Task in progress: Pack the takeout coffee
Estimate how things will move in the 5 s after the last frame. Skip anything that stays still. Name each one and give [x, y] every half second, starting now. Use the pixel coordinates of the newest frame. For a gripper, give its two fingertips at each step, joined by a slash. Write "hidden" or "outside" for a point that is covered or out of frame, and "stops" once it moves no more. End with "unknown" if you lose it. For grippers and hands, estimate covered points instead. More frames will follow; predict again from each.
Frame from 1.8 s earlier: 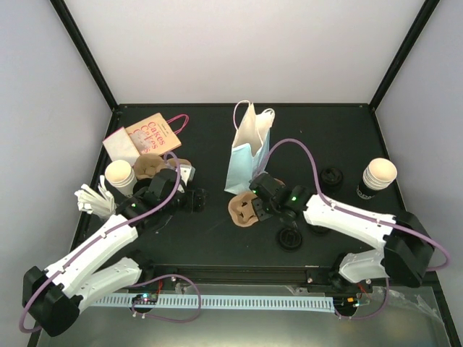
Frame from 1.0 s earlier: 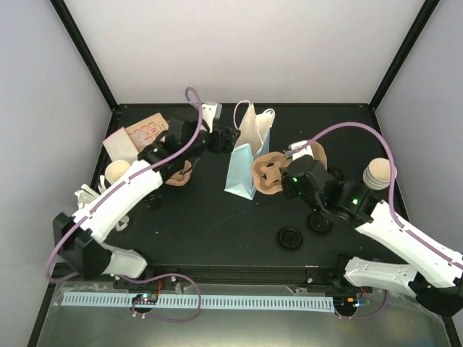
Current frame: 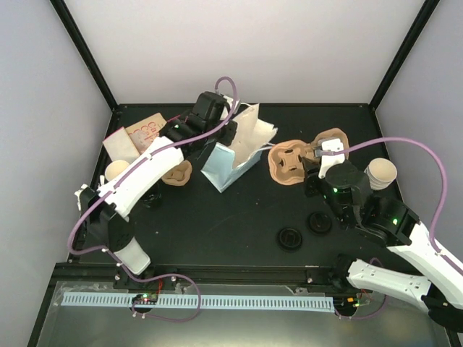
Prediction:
light blue paper bag: [239, 149] [231, 151] [229, 154] [225, 150] [225, 150] [224, 148] stops
brown pulp cup carrier: [308, 156] [295, 175] [283, 216] [283, 216] [283, 215] [281, 214] [277, 212] [274, 210] [274, 211] [271, 210] [265, 206]
left gripper: [233, 137]/[235, 133] [227, 142]/[229, 138] [225, 148]/[227, 144] [221, 148]/[224, 144] [219, 149]/[221, 145] [217, 149]/[220, 146] [215, 149]/[218, 146] stops
right gripper: [302, 163]/[300, 157] [297, 161]/[295, 152] [286, 181]/[280, 161] [281, 221]/[273, 208] [274, 224]/[268, 212] [271, 222]/[265, 211] [268, 216]/[262, 205] [265, 214]/[259, 204] [264, 220]/[257, 209] [260, 220]/[253, 210] [255, 214]/[248, 202]

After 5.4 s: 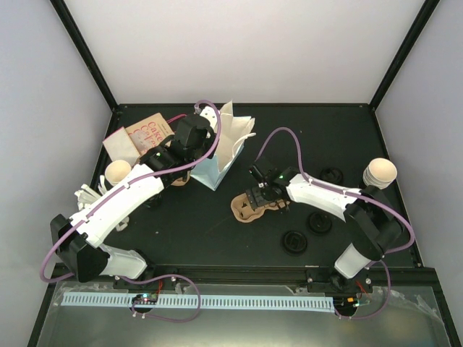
light blue paper bag: [222, 147] [222, 147] [222, 147] [222, 147] [223, 147] [224, 147] [224, 147] [224, 147] [224, 147] [228, 152] [233, 156]
brown pulp cup carrier: [260, 202] [260, 202] [260, 201] [258, 200] [258, 200] [258, 200] [259, 198] [260, 196] [271, 185] [273, 171] [273, 157]
left gripper: [213, 150]/[216, 147] [213, 150]/[216, 147] [213, 150]/[216, 147] [213, 150]/[216, 147] [215, 152]/[217, 148] [216, 152]/[218, 148] [216, 152]/[218, 148] [216, 152]/[218, 148] [216, 152]/[218, 148] [221, 149]/[223, 146] [226, 147]/[228, 143]
right gripper: [253, 209]/[247, 194] [257, 212]/[251, 198] [258, 211]/[252, 199] [260, 207]/[255, 193] [270, 203]/[263, 187] [261, 207]/[255, 193] [257, 208]/[251, 196] [258, 204]/[253, 195] [272, 189]/[269, 183] [275, 176]/[273, 171] [277, 164]/[276, 159]

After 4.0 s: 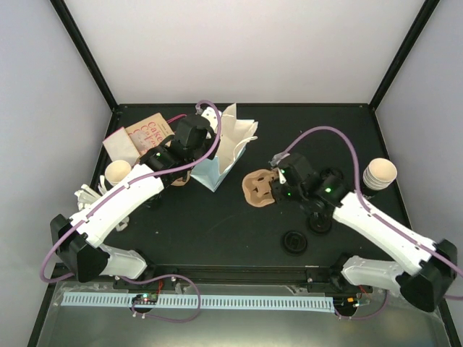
light blue paper bag: [224, 147] [229, 152] [234, 157] [239, 161] [245, 163] [249, 166] [249, 169] [249, 173] [248, 176] [251, 180] [250, 182]
brown pulp cup carrier: [273, 184] [273, 170] [273, 157] [273, 143] [259, 153] [252, 161] [255, 165] [258, 169] [251, 178] [250, 185] [250, 186]
left gripper: [216, 152]/[218, 148] [221, 149]/[223, 146] [226, 147]/[228, 143] [231, 144]/[233, 140] [236, 144]/[237, 141] [239, 145]/[240, 142] [239, 148]/[240, 145] [238, 150]/[239, 147] [241, 154]/[242, 151] stops
right gripper: [273, 188]/[270, 182] [275, 176]/[273, 170] [278, 163]/[276, 158] [280, 151]/[279, 146] [265, 160]/[265, 156] [256, 168]/[256, 163] [259, 171]/[259, 167] [262, 175]/[262, 170] [256, 180]/[255, 176] [251, 191]/[249, 187] [246, 194]/[244, 190]

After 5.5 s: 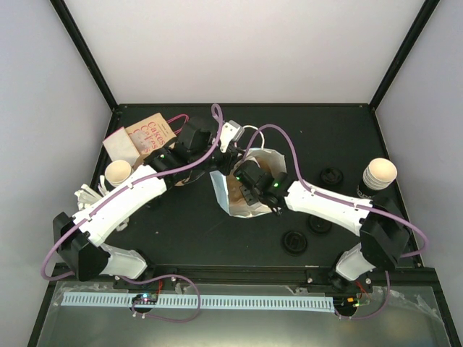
light blue paper bag: [248, 182] [250, 182] [255, 182] [254, 181] [255, 181] [257, 181] [260, 182] [263, 183] [259, 184] [257, 183] [250, 171]
brown pulp cup carrier: [249, 186] [250, 187] [255, 191] hidden hidden hidden hidden hidden [261, 193] [259, 189] [252, 181]
right gripper: [245, 193]/[242, 189] [247, 195]/[245, 190] [253, 199]/[250, 194] [250, 195]/[246, 190] [250, 196]/[246, 191] [251, 197]/[247, 192] [255, 197]/[251, 192] [259, 199]/[252, 191] [256, 199]/[245, 185] [261, 191]/[250, 173] [276, 185]/[267, 167]

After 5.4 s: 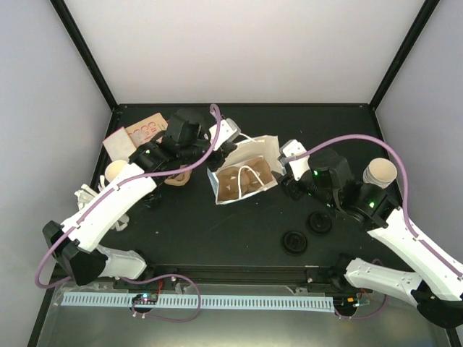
light blue paper bag: [245, 171] [240, 184] [241, 193] [243, 201] [242, 204] [242, 205] [242, 205] [244, 199] [246, 197] [250, 200] [250, 199]
brown pulp cup carrier: [244, 179] [239, 186] [237, 190] [240, 196] [241, 198] [241, 199] [242, 199] [243, 193] [244, 191] [250, 194] [250, 193]
left gripper: [236, 148]/[237, 145] [229, 170]/[231, 166] [229, 181]/[231, 177] [231, 196]/[231, 192] [230, 199]/[231, 196] [230, 200]/[231, 197] [231, 201]/[231, 197] [235, 199]/[236, 195] [238, 199]/[239, 195] stops
right gripper: [284, 191]/[273, 173] [278, 204]/[271, 188] [268, 238]/[267, 221] [268, 248]/[267, 229] [262, 238]/[262, 220] [254, 232]/[256, 216] [251, 239]/[253, 223] [247, 232]/[249, 217] [245, 227]/[248, 214] [245, 219]/[252, 207] [243, 213]/[251, 201]

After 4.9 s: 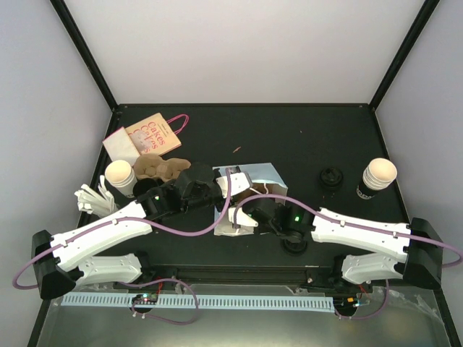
light blue paper bag: [250, 199] [250, 201] [251, 200] [250, 198] [249, 197] [249, 198] [250, 201] [249, 209] [252, 209] stops
right gripper: [242, 213]/[250, 202] [244, 211]/[252, 200] [241, 209]/[249, 197] [238, 207]/[246, 196] [238, 207]/[246, 196] [237, 207]/[245, 195] stops

